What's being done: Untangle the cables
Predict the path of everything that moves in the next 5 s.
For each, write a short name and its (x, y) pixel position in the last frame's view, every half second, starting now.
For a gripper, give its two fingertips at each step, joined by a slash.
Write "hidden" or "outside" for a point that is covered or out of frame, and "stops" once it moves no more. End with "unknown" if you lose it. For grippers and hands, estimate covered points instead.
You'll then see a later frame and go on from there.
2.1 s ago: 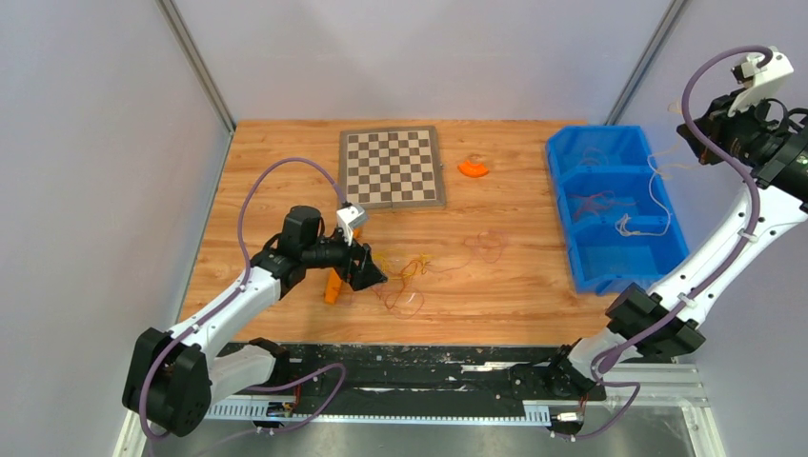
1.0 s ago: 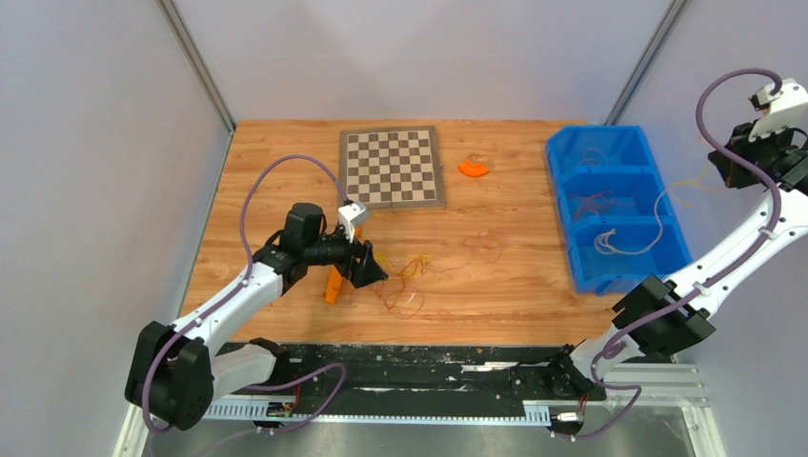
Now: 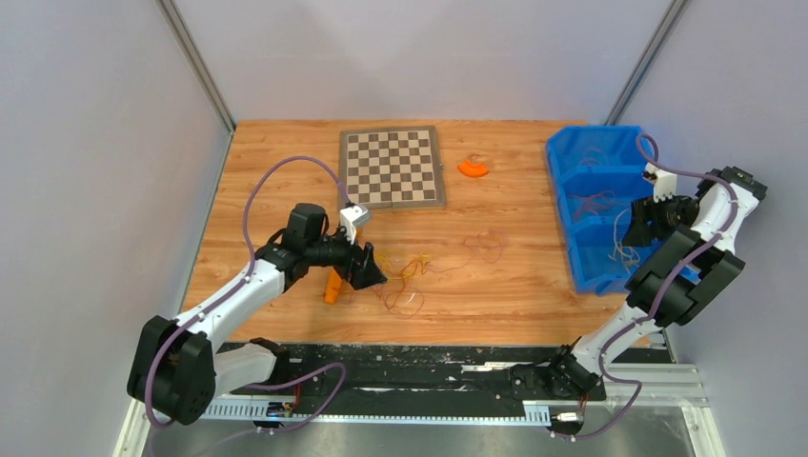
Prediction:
yellow cable: (404, 269) (404, 269) (414, 260) (451, 223) (482, 184) (472, 208) (463, 232) (461, 169) (476, 182) (469, 189) (452, 270)
thin red cable: (404, 285) (404, 285) (410, 280) (432, 260) (455, 237) (458, 235) (462, 234) (455, 228) stops
thin pink cable: (422, 280) (422, 280) (426, 277) (443, 264) (460, 249) (462, 247) (464, 246) (460, 242) (460, 245) stops
robot's left gripper: (370, 260)/(386, 278) (363, 262)/(381, 276) (370, 271)/(382, 276) (369, 270)/(370, 270) (358, 276)/(358, 276) (374, 183)/(391, 208) (451, 212)/(454, 219) (413, 277)/(415, 279) (421, 199)/(432, 232) (470, 208)/(472, 212) (428, 283)/(428, 283)
robot's right gripper: (624, 243)/(644, 237) (532, 218)/(555, 199) (421, 265)/(432, 249) (439, 233)/(440, 232) (507, 91)/(508, 90) (487, 109)/(488, 108) (464, 134)/(464, 133) (515, 54)/(516, 53) (493, 104)/(494, 103) (485, 93)/(485, 92) (519, 42)/(519, 41)

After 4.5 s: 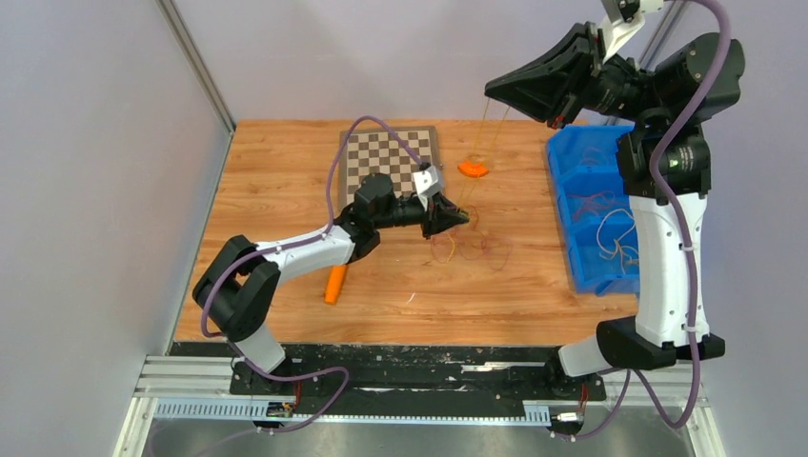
yellow cable: (468, 189) (451, 275) (436, 309) (423, 322) (432, 304) (433, 304) (430, 325) (423, 342) (425, 335) (435, 293) (472, 208)
thin pink cable: (460, 245) (454, 247) (452, 247) (452, 247) (452, 247) (452, 247) (452, 247) (452, 247) (452, 247) (449, 249) (444, 252)
robot's left gripper: (468, 216)/(469, 218) (428, 281)/(428, 281) (415, 263)/(416, 266) (397, 283)/(405, 288) (387, 273)/(395, 276) (378, 227)/(386, 261) (403, 247)/(396, 289) (436, 290)/(422, 317) (426, 297)/(419, 311) (409, 284)/(409, 284) (371, 276)/(371, 276)
robot's right gripper: (488, 86)/(489, 84) (518, 46)/(519, 45) (459, 258)/(472, 235) (444, 315)/(452, 292) (440, 285)/(440, 284) (434, 262)/(434, 261) (434, 307)/(433, 306) (426, 308)/(426, 307) (424, 293)/(423, 291) (435, 278)/(435, 277) (510, 154)/(511, 153)

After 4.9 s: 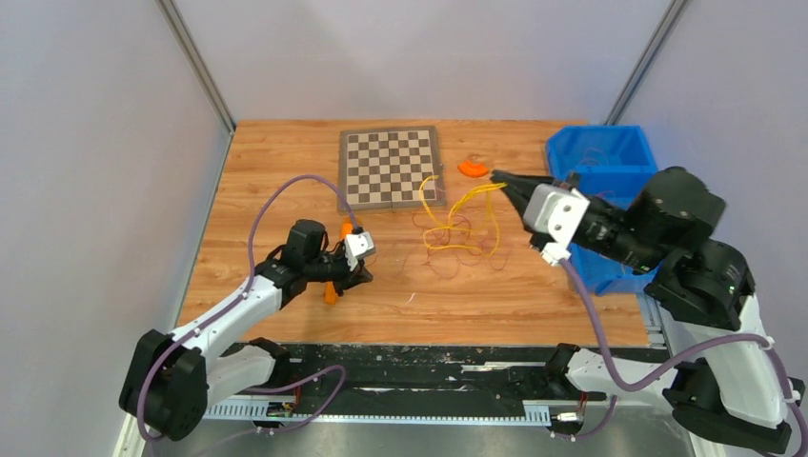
white cable: hidden (617, 240) (617, 240) (618, 241) (619, 245) (621, 249) (625, 252) (630, 251) (616, 256) stops
yellow cable: (460, 218) (511, 178) (514, 194) (511, 238) (552, 244) (592, 249) (625, 251) (636, 248) (622, 258) stops
robot's left gripper: (372, 278)/(372, 278) (370, 266)/(370, 266) (372, 249)/(378, 257) (382, 247)/(390, 275) (386, 239)/(395, 266) (385, 236)/(395, 263) (380, 235)/(392, 260) (381, 235)/(392, 260) (379, 237)/(391, 263) (365, 231)/(382, 248) (359, 234)/(378, 248)
robot's right gripper: (488, 176)/(489, 174) (567, 101)/(568, 99) (525, 159)/(526, 158) (551, 206)/(552, 206) (612, 237)/(613, 237) (659, 243)/(660, 242) (669, 238)/(670, 237) (671, 218)/(672, 218) (627, 240)/(656, 226) (488, 232)/(507, 210) (481, 265)/(499, 243)

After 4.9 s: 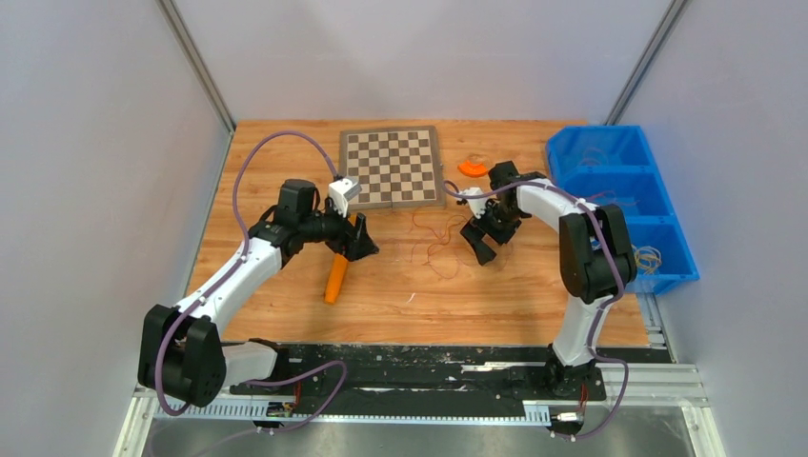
thin purple cable: (487, 252) (489, 228) (517, 197) (567, 176) (620, 172) (610, 154) (593, 157) stops
robot's left gripper: (359, 234)/(378, 248) (358, 233)/(377, 247) (360, 228)/(378, 244) (364, 225)/(380, 242) (368, 221)/(384, 239) (368, 215)/(385, 232) (368, 221)/(385, 236) (367, 219)/(384, 234) (363, 225)/(382, 231) (344, 225)/(364, 227) (343, 222)/(363, 225)
robot's right gripper: (480, 264)/(497, 242) (504, 263)/(504, 262) (549, 149)/(550, 148) (576, 145)/(577, 144) (630, 156)/(631, 156) (626, 144)/(627, 143) (599, 151)/(601, 151) (565, 155)/(593, 144) (431, 218)/(448, 204) (388, 257)/(412, 246) (396, 235)/(396, 235)

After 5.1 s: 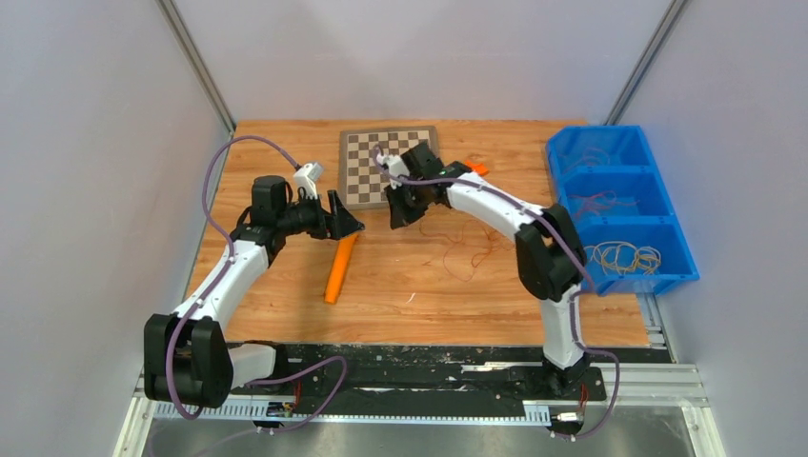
thin pink cable: (432, 245) (451, 141) (502, 77) (535, 63) (557, 66) (576, 75) (593, 143) (590, 151) stops
robot's left gripper: (343, 223)/(363, 225) (342, 217)/(363, 222) (343, 208)/(364, 214) (344, 204)/(364, 210) (345, 203)/(366, 209) (347, 201)/(367, 206) (346, 201)/(366, 207) (345, 207)/(365, 213) (344, 207)/(365, 215) (339, 210)/(360, 219) (334, 221)/(357, 231)
robot's right gripper: (393, 226)/(394, 225) (438, 112)/(439, 112) (504, 50)/(505, 49) outside (574, 16)/(575, 16) (600, 39)/(600, 39) (625, 91)/(626, 91) (604, 129)/(609, 128) (570, 127)/(599, 120) (465, 240)/(490, 234) (457, 250)/(487, 253)

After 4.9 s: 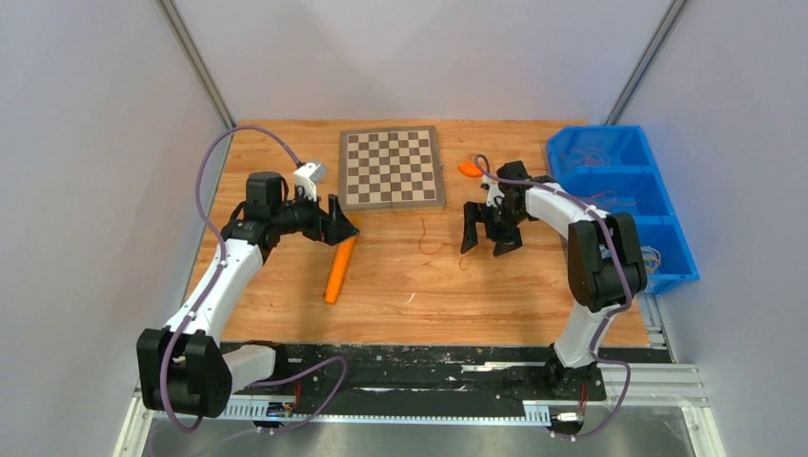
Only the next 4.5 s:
thin red cable: (462, 241) (439, 232) (438, 240) (548, 153) (624, 147) (624, 149) (619, 125) (631, 142) (621, 176) (600, 205)
robot's left gripper: (335, 221)/(358, 230) (333, 225)/(356, 234) (343, 227)/(364, 242) (359, 223)/(377, 243) (362, 217)/(380, 235) (362, 218)/(380, 235) (363, 216)/(381, 233) (363, 216)/(381, 234) (358, 219)/(377, 234) (340, 214)/(362, 223)
robot's right gripper: (461, 252)/(492, 255) (447, 230)/(465, 230) (461, 224)/(462, 224) (566, 125)/(567, 124) (655, 115)/(656, 115) (657, 122)/(658, 122) (665, 96)/(666, 95) (659, 119)/(660, 119) (635, 166)/(637, 166) (596, 165)/(627, 163)

